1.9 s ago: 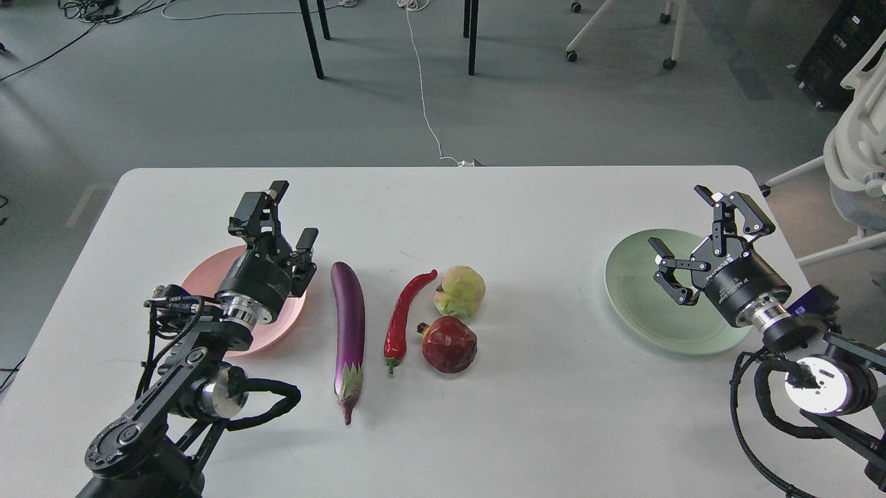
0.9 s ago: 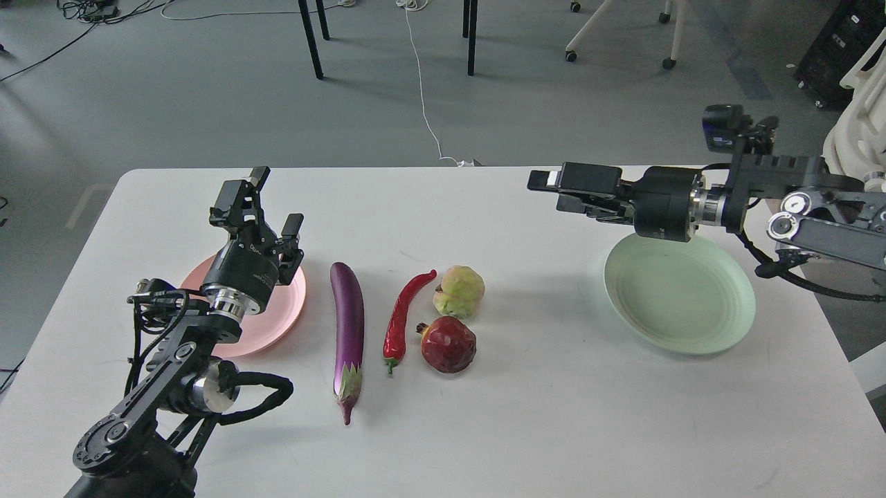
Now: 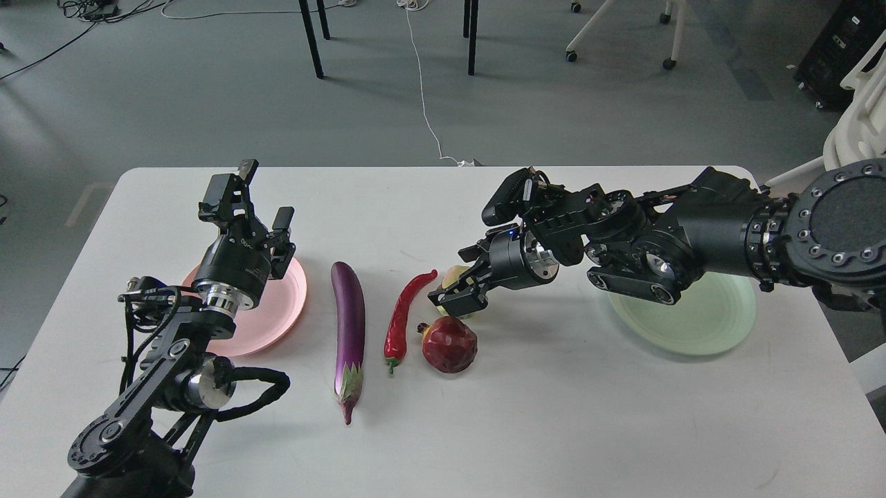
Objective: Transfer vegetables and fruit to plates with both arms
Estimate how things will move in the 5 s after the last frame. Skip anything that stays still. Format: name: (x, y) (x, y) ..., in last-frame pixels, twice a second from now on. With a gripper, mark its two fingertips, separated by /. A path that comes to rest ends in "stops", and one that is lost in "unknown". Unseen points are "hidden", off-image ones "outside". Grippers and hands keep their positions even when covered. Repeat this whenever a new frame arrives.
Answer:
yellow-green round fruit: (460, 292) (460, 292) (461, 293) (599, 227) (680, 233) (696, 249) (697, 250) (708, 255) (723, 270) (728, 284) hidden
robot's right gripper: (434, 300)/(462, 261) (442, 303)/(466, 268) (448, 296)/(461, 277) (546, 202)/(562, 183) (677, 242)/(695, 224) (685, 248)/(708, 226) (679, 257)/(714, 223) (576, 181)/(610, 143) (438, 272)/(466, 230) (425, 344)/(450, 300) (429, 357)/(453, 314)

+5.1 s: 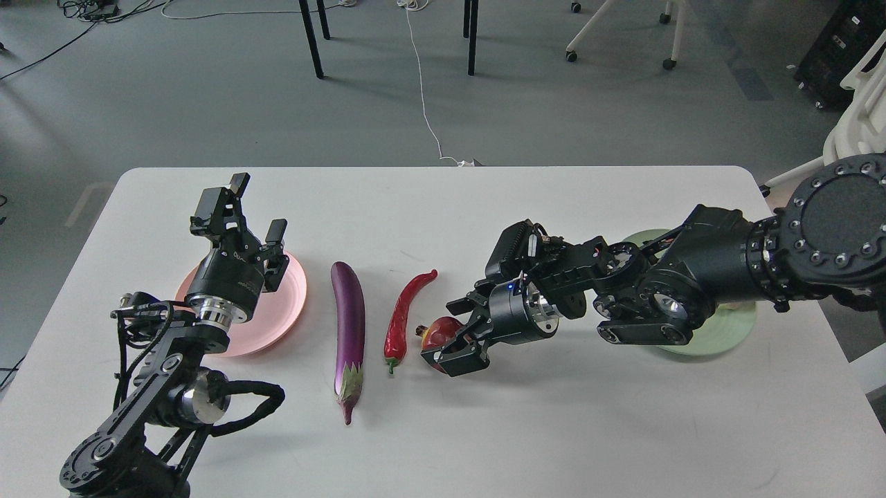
red pomegranate: (448, 344) (447, 343) (509, 262) (604, 244) (648, 265) (644, 278) stops
robot's left gripper: (249, 176)/(286, 218) (248, 179)/(287, 220) (245, 177)/(284, 219) (253, 179)/(292, 220) (254, 179)/(293, 221) (250, 177)/(289, 219) (261, 145)/(282, 191) (381, 247)/(342, 230) (441, 297)/(410, 259) (445, 314)/(416, 276) (436, 315)/(413, 286)
robot's right gripper: (427, 358)/(450, 316) (440, 352)/(451, 332) (479, 280)/(490, 261) (634, 248)/(649, 230) (639, 276)/(666, 246) (625, 226)/(662, 197) (647, 89)/(647, 133) (693, 82)/(661, 135) (726, 81)/(684, 135) (736, 110)/(689, 161) (727, 124)/(680, 174)

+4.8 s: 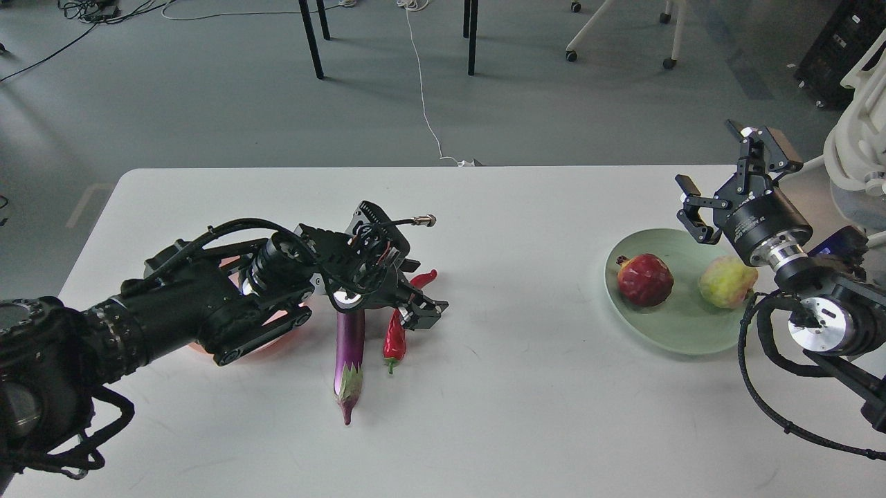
red chili pepper: (403, 318) (403, 320) (415, 304) (348, 291) (273, 288) (234, 292) stops
robot's left gripper: (441, 310)/(416, 276) (421, 303)/(415, 296) (432, 287)/(428, 284) (423, 264)/(417, 260) (274, 267)/(263, 262) (277, 263)/(234, 245) (341, 283)/(296, 271) (394, 315)/(346, 309) (383, 332)/(335, 326) (370, 336)/(322, 332) (367, 342)/(319, 340)
robot's right gripper: (728, 123)/(681, 172) (726, 124)/(680, 174) (726, 124)/(680, 174) (721, 121)/(677, 172) (709, 134)/(668, 184) (709, 137)/(669, 187) (710, 135)/(670, 185) (711, 139)/(671, 189) stops

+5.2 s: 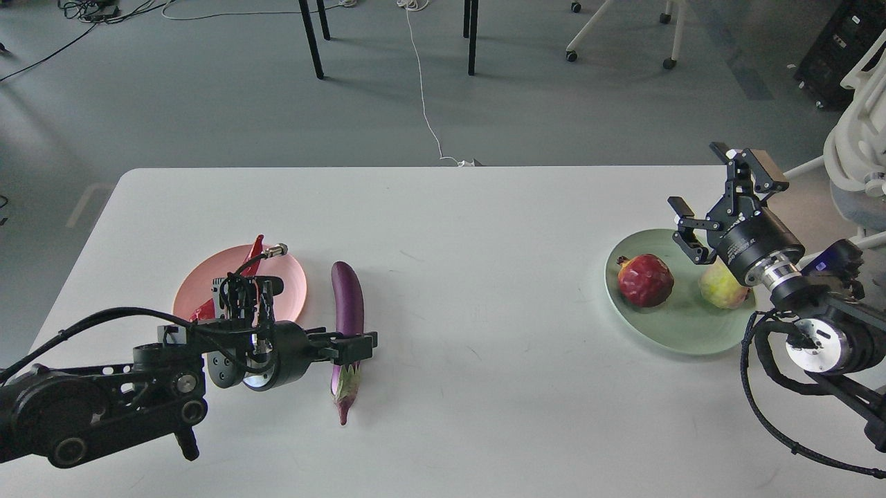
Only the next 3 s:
purple eggplant: (347, 338) (347, 338) (324, 318) (300, 299) (282, 298) (267, 302) (259, 304)
robot's left gripper: (373, 344)/(325, 342) (356, 348)/(350, 348) (370, 328)/(366, 328) (303, 316)/(299, 315) (266, 299)/(257, 295) (273, 314)/(228, 293) (297, 240)/(253, 231)

